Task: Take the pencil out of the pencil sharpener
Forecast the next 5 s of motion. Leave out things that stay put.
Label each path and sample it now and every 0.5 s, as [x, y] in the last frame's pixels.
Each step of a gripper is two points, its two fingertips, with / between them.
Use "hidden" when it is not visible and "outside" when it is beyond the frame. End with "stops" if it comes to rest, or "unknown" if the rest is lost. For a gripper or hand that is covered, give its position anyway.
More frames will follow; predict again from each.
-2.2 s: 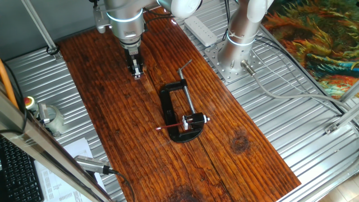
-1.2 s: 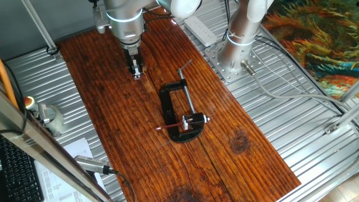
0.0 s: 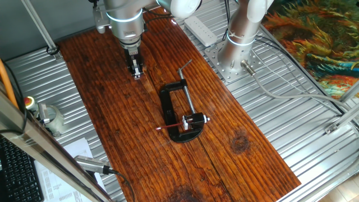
gripper: [137, 78]/[137, 78] [137, 78]/[137, 78] [137, 78]/[137, 78] [136, 78]/[136, 78] [136, 81]/[136, 81] [137, 94]/[137, 94] [135, 103]/[135, 103] stops

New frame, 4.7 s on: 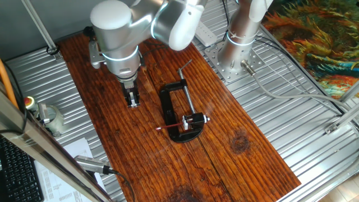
gripper: [134, 106]/[134, 106] [134, 105]/[134, 105] [141, 114]/[141, 114] [153, 119]/[153, 119] [154, 119]/[154, 119] [158, 123]/[158, 123] [165, 128]/[164, 125] [169, 127]/[167, 123] stops

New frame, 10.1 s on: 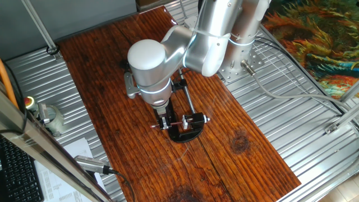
red pencil: [172, 123] [172, 123] [172, 123] [172, 123] [172, 123] [171, 123] [168, 124] [166, 123] [161, 122] [156, 115] [153, 112]
gripper: [165, 126]/[165, 125] [166, 126]/[165, 125] [166, 126]/[165, 125] [165, 126]/[165, 125] [165, 126]/[165, 125] [165, 126]/[164, 125] [162, 127]/[162, 126] [159, 125]/[159, 124] [155, 125]/[155, 124] [150, 120]/[150, 118] [146, 114]/[146, 113]

